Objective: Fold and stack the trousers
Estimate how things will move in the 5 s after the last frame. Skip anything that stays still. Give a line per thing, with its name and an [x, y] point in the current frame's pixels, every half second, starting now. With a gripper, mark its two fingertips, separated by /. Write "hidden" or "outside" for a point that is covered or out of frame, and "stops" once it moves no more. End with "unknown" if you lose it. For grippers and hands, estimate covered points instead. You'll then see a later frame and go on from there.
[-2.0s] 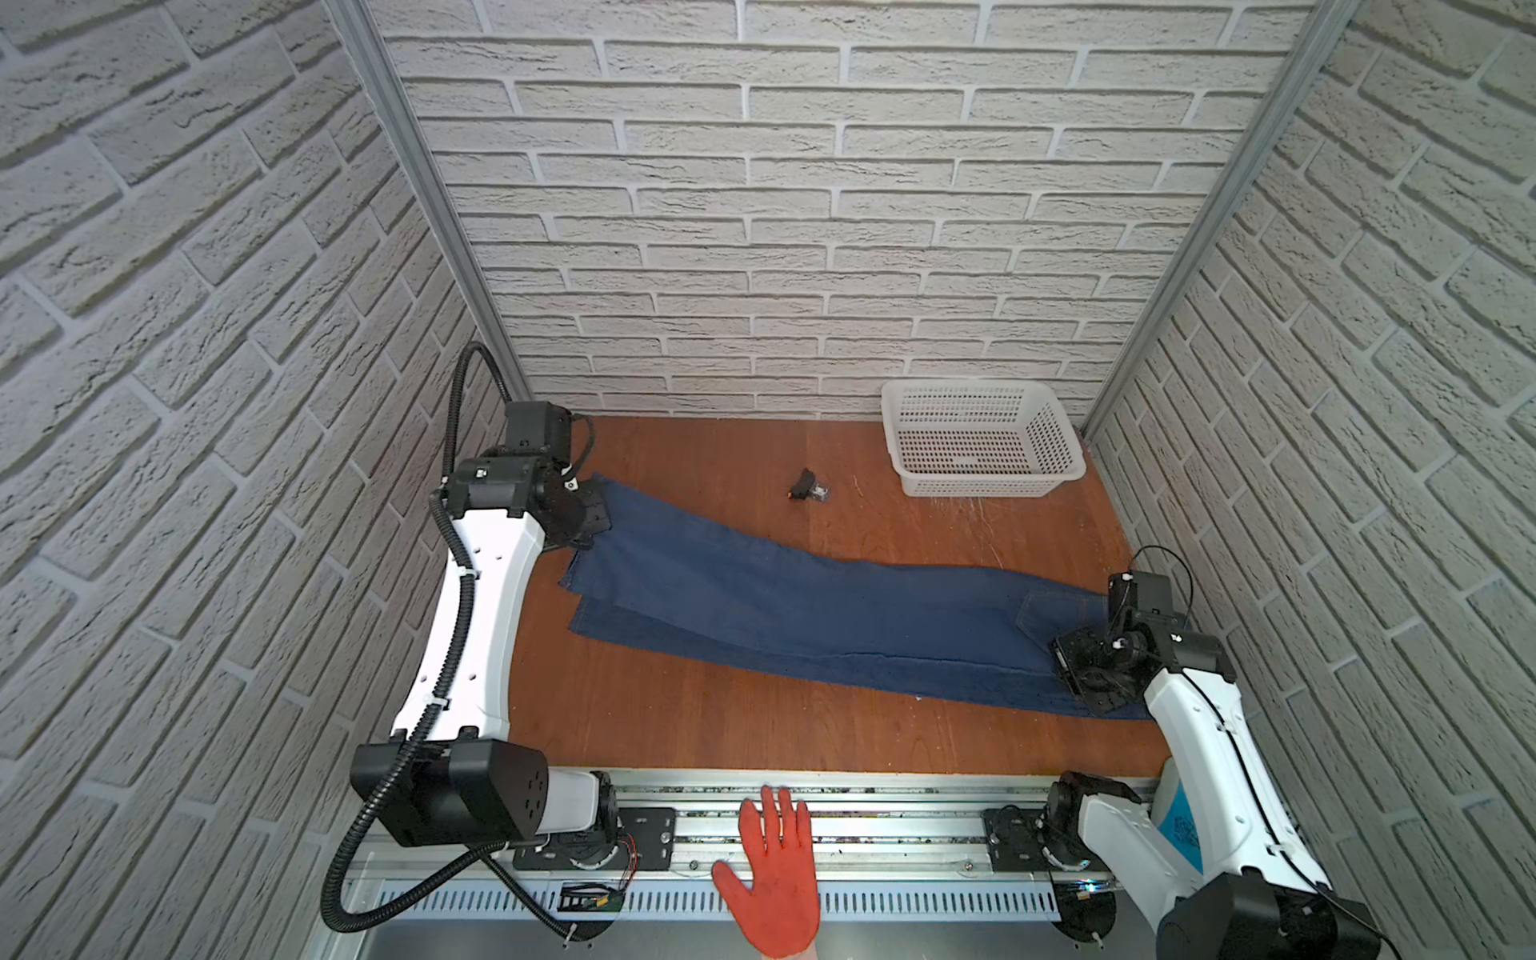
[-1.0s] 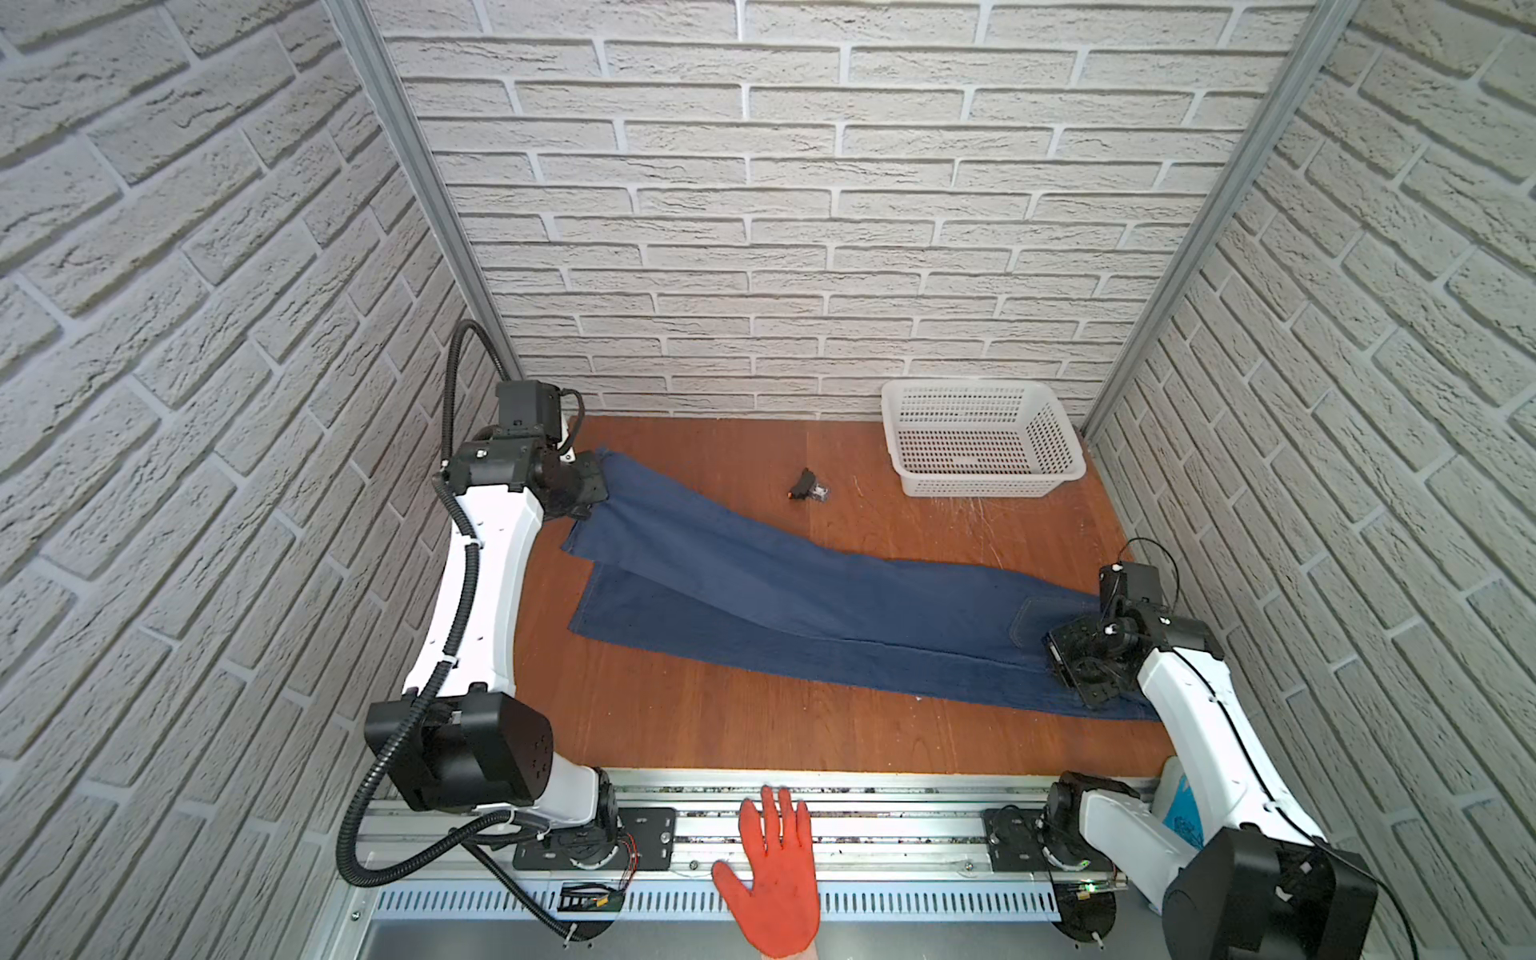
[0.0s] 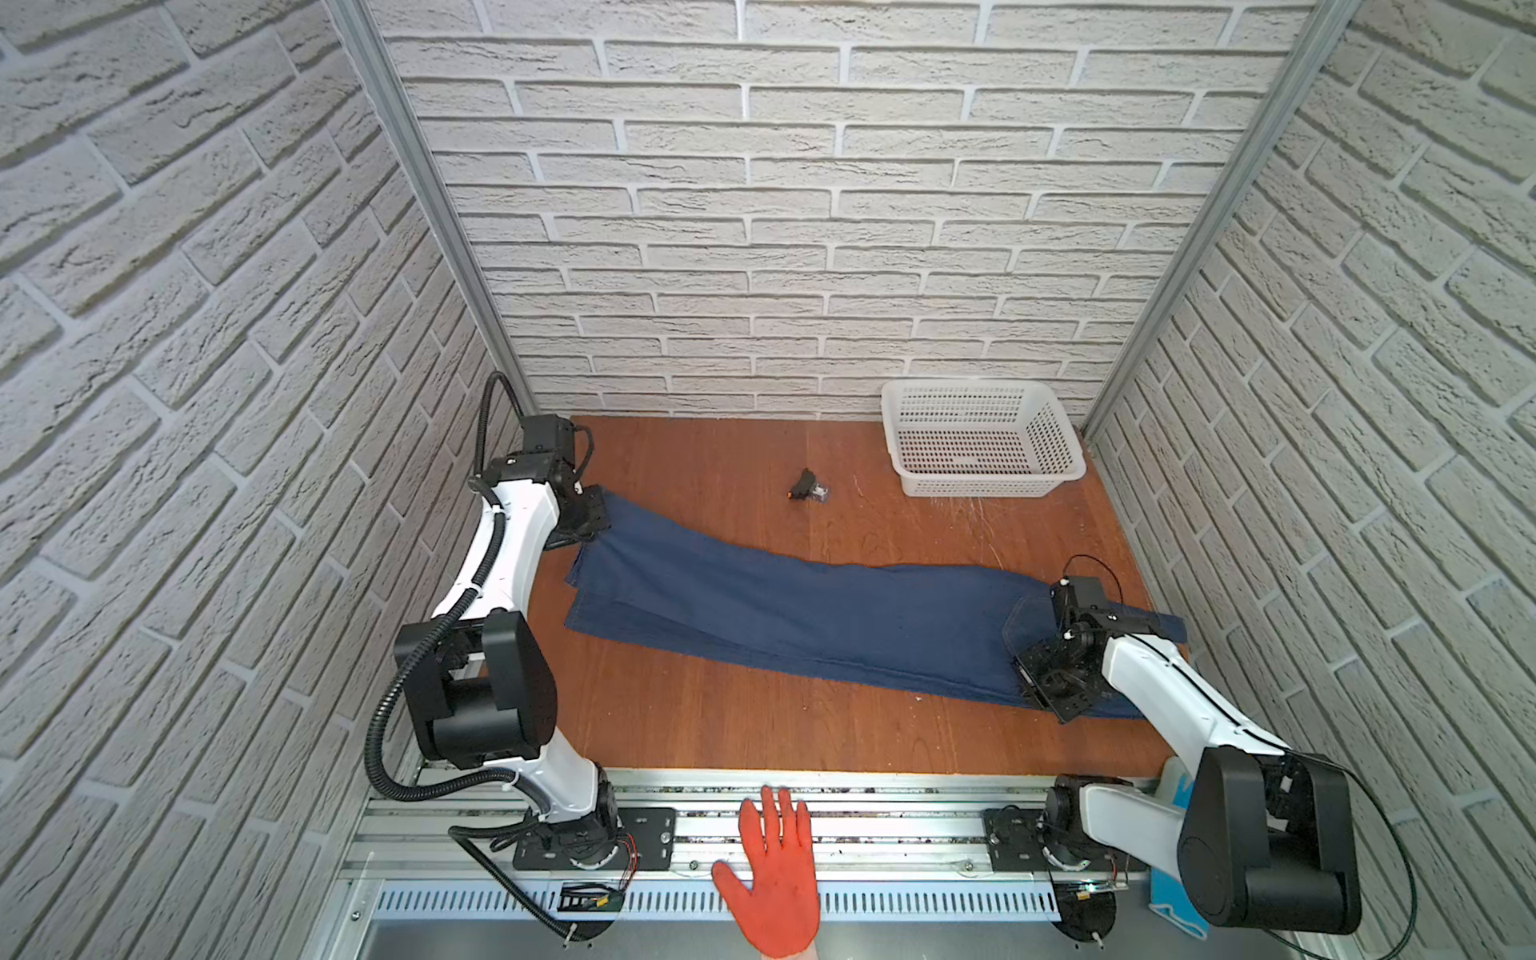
robot's left gripper: [581, 533]/[582, 533] [577, 545]/[577, 544] [570, 560]/[571, 560] [556, 561]/[585, 553] [548, 555]/[598, 535] [585, 601]/[625, 574] [577, 610]/[614, 582] [548, 556]/[591, 525] [526, 576]/[562, 543] [556, 595]/[590, 565] [552, 604]/[588, 576]
robot's right gripper: [1023, 694]/[1025, 696] [1028, 695]/[1030, 699] [1029, 699]/[1030, 701] [1031, 675]/[1048, 696] [1035, 623]/[1057, 646] [1033, 629]/[1057, 648] [1019, 600]/[1038, 616] [993, 553]/[1013, 567] [923, 569]/[944, 577] [905, 588]/[924, 595] [905, 588]/[923, 594]

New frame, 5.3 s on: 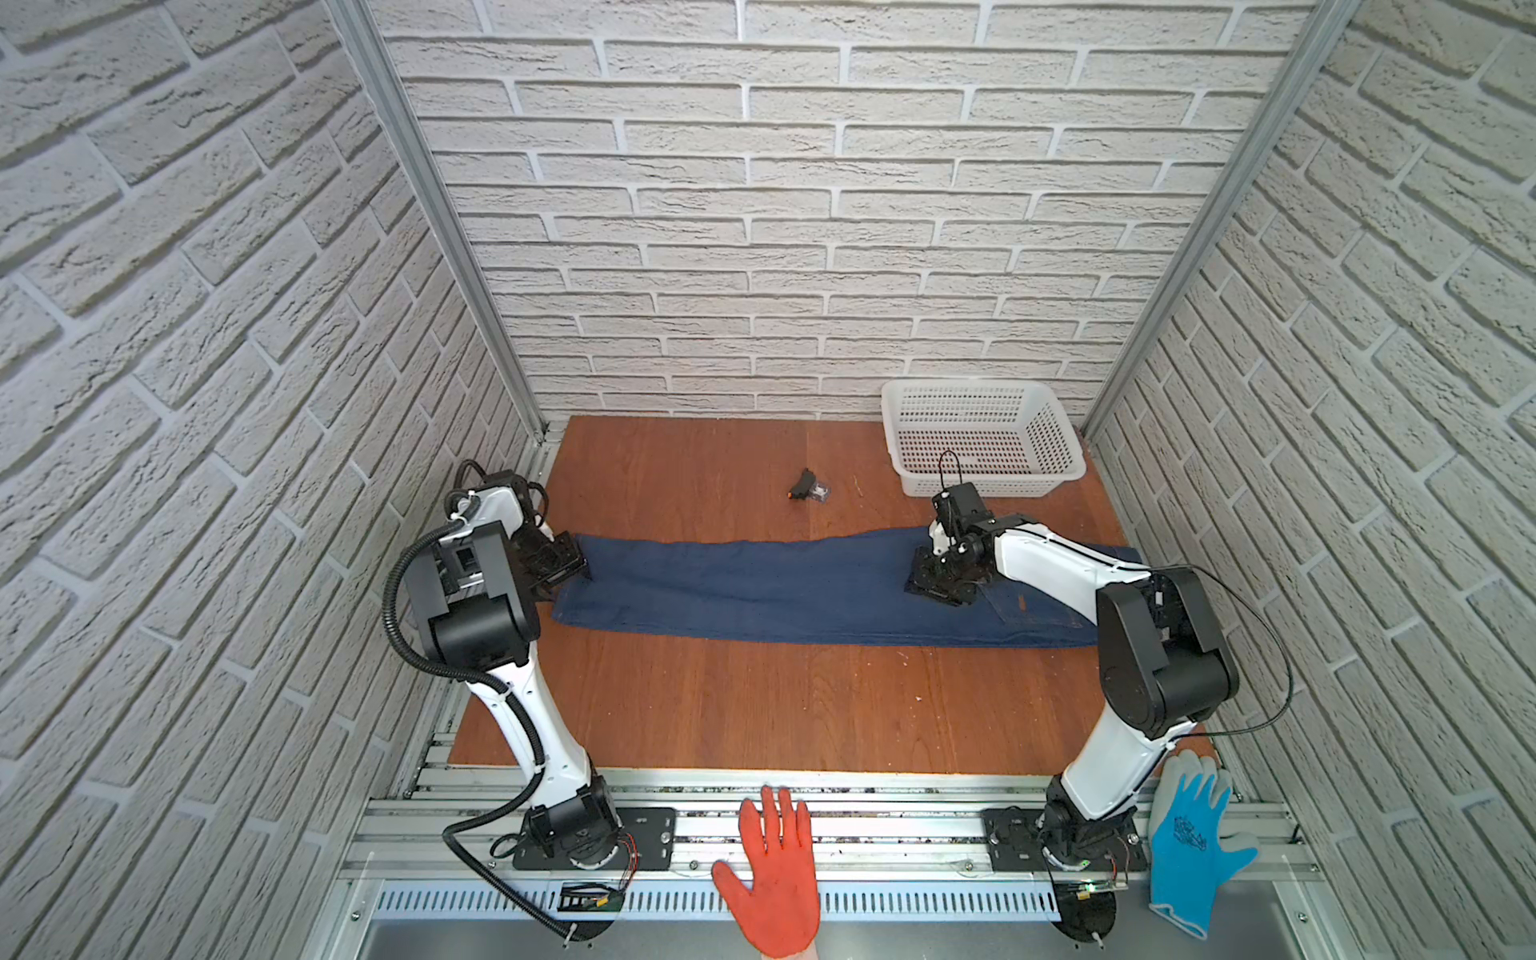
dark blue jeans: [847, 588] [846, 589] [844, 590] [842, 590] [846, 590] [850, 590] [854, 590] [874, 588] [887, 588] stops
robot's left gripper: [564, 599]/[593, 579] [590, 591]/[595, 588] [591, 590]/[593, 589] [565, 582]/[567, 581] [540, 580]/[542, 579] [526, 573]/[528, 572] [621, 553]/[623, 552] [728, 556]/[730, 555] [793, 559]/[795, 558] [830, 569]/[833, 568] [822, 584]/[860, 571]

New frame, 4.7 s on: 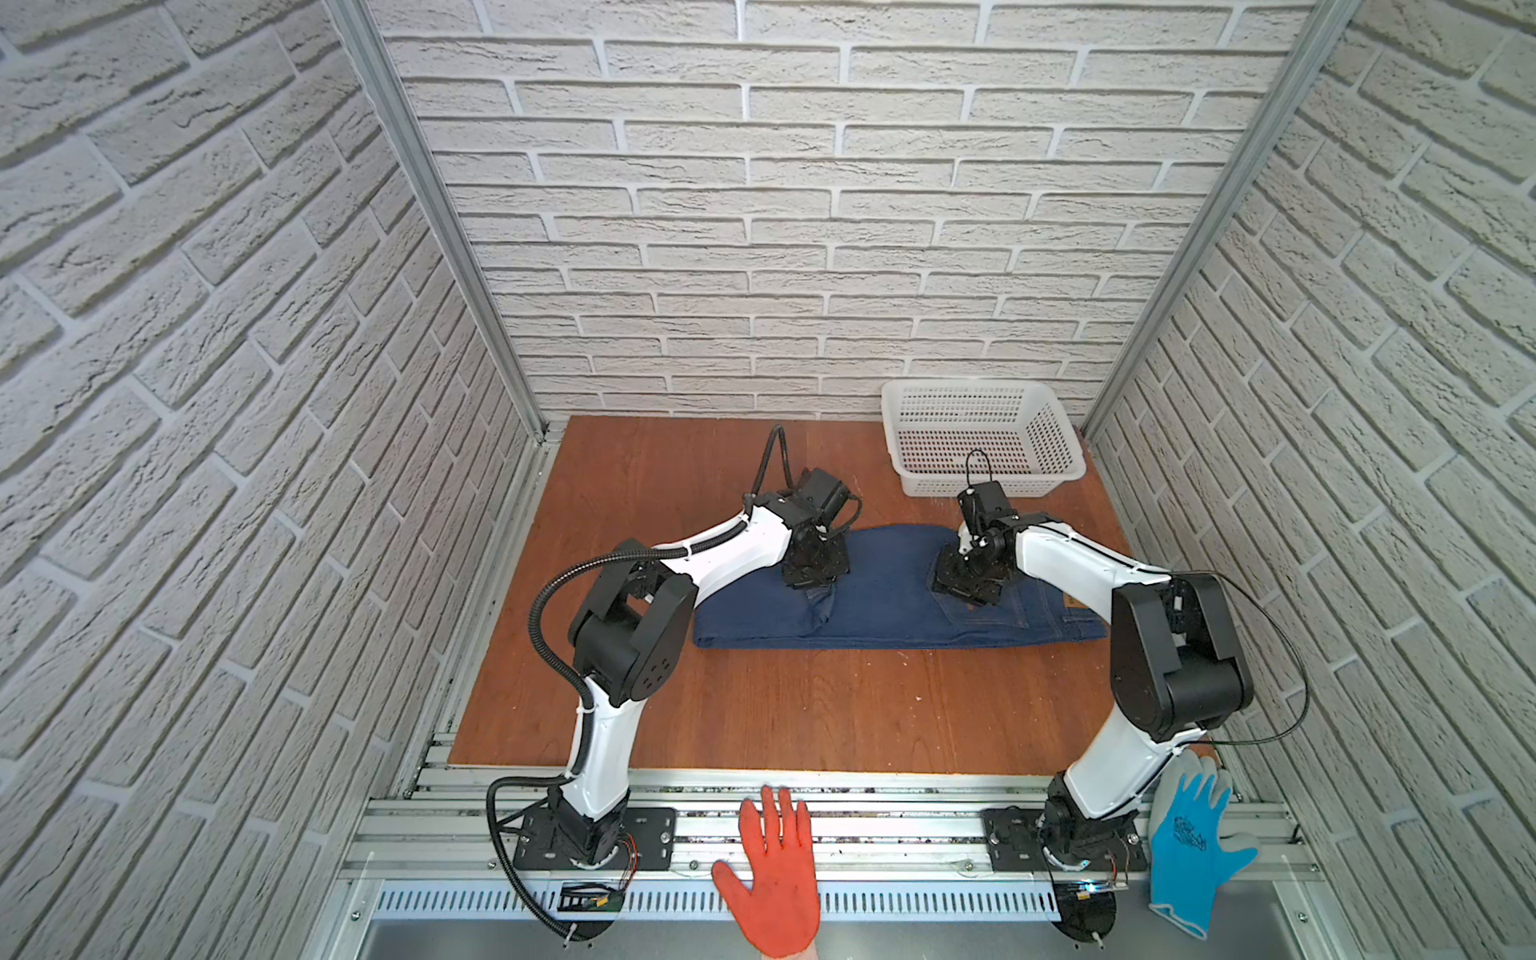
dark blue jeans: [898, 588] [898, 588] [898, 588] [898, 588] [898, 588] [898, 588] [841, 584] [757, 581] [739, 581] [759, 582] [773, 584]
robot's left gripper: [832, 578]/[834, 577] [829, 555]/[872, 540] [697, 562]/[742, 544] [665, 575]/[709, 555] [684, 595]/[720, 574] [717, 607]/[721, 604] [679, 597]/[680, 596] [572, 576]/[574, 576] [592, 566]/[593, 566] [653, 555]/[654, 554] [747, 563]/[748, 563]
robot's right gripper: [934, 587]/[951, 594] [935, 583]/[954, 590] [922, 575]/[942, 582] [920, 575]/[939, 582] [920, 578]/[939, 585] [920, 582]/[939, 588] [922, 582]/[941, 588] [935, 581]/[957, 588] [916, 590]/[933, 596] [902, 589]/[903, 589] [895, 590]/[895, 590]

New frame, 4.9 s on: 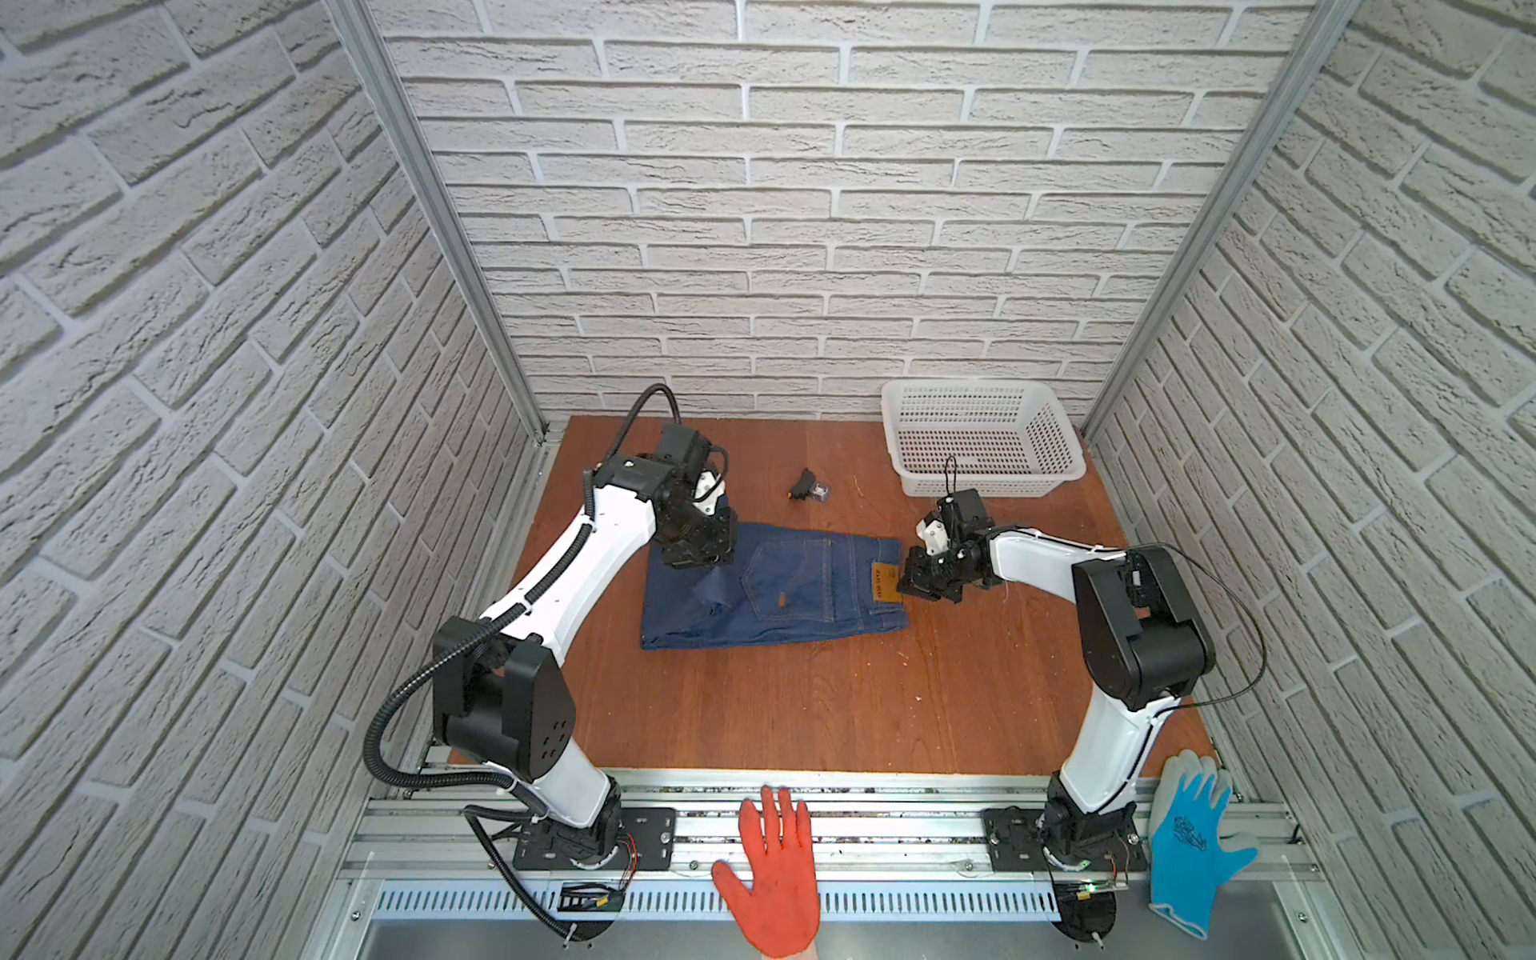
dark blue jeans: [773, 583] [773, 587] [773, 590] [775, 590] [777, 590] [778, 590] [778, 590] [778, 593] [747, 583] [725, 578] [727, 580]
robot's left gripper: [732, 561]/[733, 561] [799, 571]/[800, 571] [835, 581]/[836, 581] [846, 587]/[847, 587] [859, 577]/[860, 577] [840, 585]/[875, 585] [751, 571]/[789, 561] [703, 582]/[736, 565] [685, 570]/[718, 553] [656, 524]/[699, 510] [682, 590]/[740, 589]
robot's right gripper: [896, 589]/[897, 589] [884, 593]/[885, 594] [873, 595]/[874, 595] [871, 594]/[871, 595] [871, 594]/[871, 594] [880, 597]/[893, 601] [868, 549]/[878, 552] [857, 582]/[869, 585] [842, 585]/[856, 588] [798, 581]/[816, 584] [862, 560]/[885, 555]

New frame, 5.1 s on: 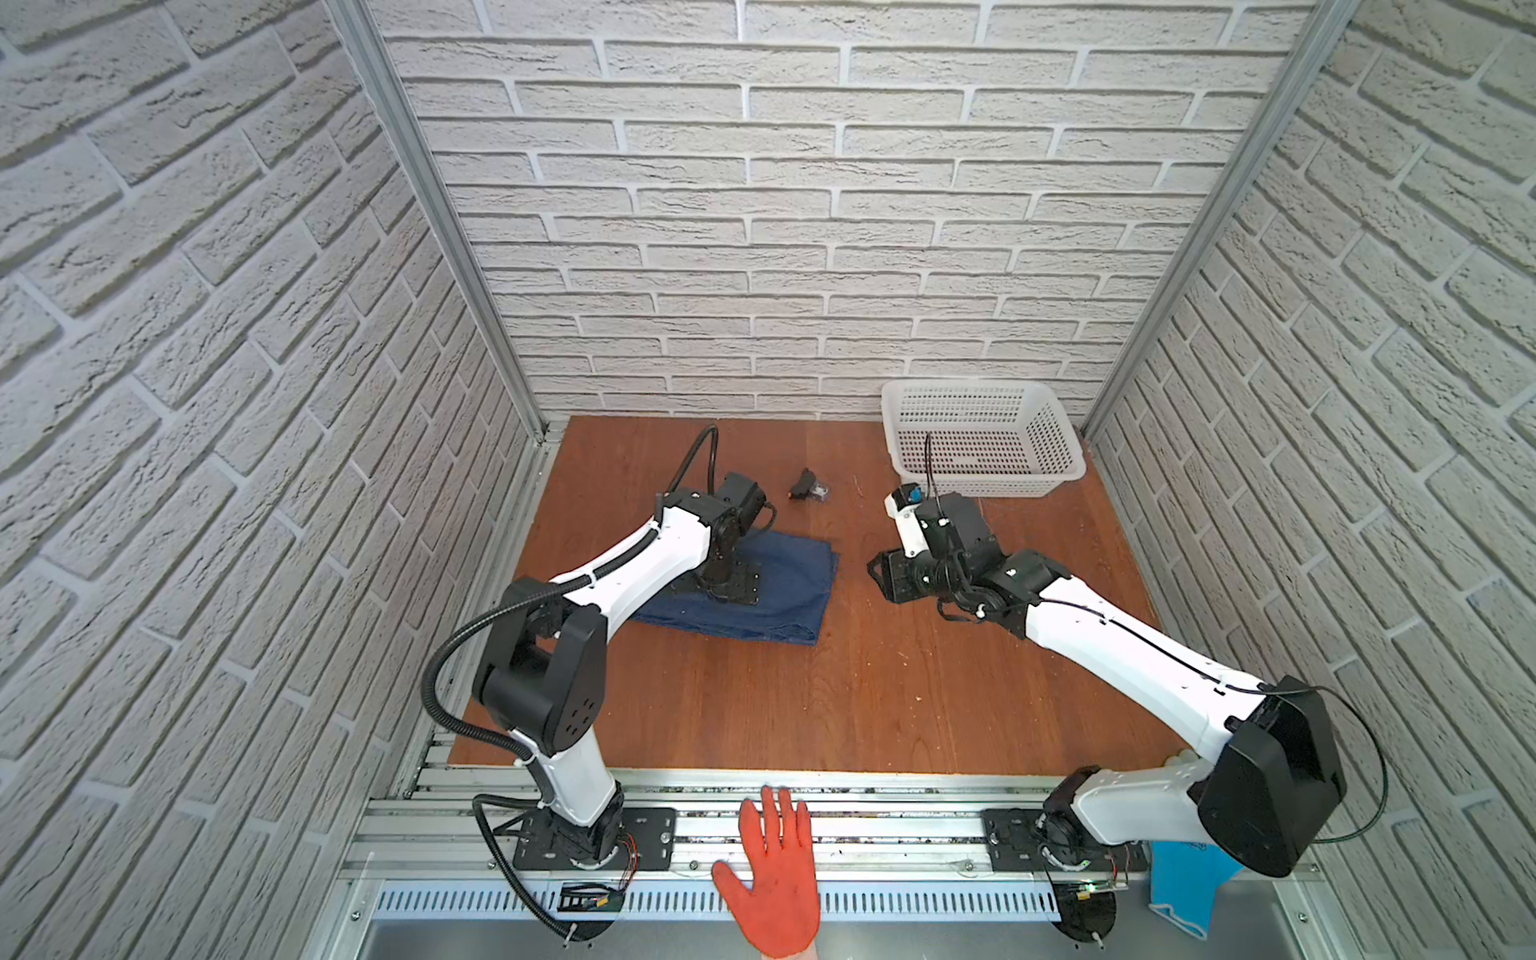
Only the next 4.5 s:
dark blue jeans: [727, 581] [725, 581] [682, 529] [652, 489] [644, 481] stops
robot's left gripper: [681, 594]/[739, 595] [677, 598]/[731, 595] [636, 557]/[687, 548] [610, 508]/[657, 498] [599, 495]/[649, 487] [548, 493]/[611, 474] [537, 595]/[594, 565] [552, 586]/[608, 566] [566, 576]/[621, 561] [566, 576]/[622, 560]
robot's right gripper: [867, 569]/[890, 563] [877, 579]/[901, 573] [873, 562]/[896, 556] [867, 550]/[890, 545] [868, 549]/[892, 543] [955, 542]/[989, 539] [1005, 576]/[1043, 580] [979, 558]/[1015, 559] [960, 557]/[1014, 554] [958, 556]/[1011, 553]

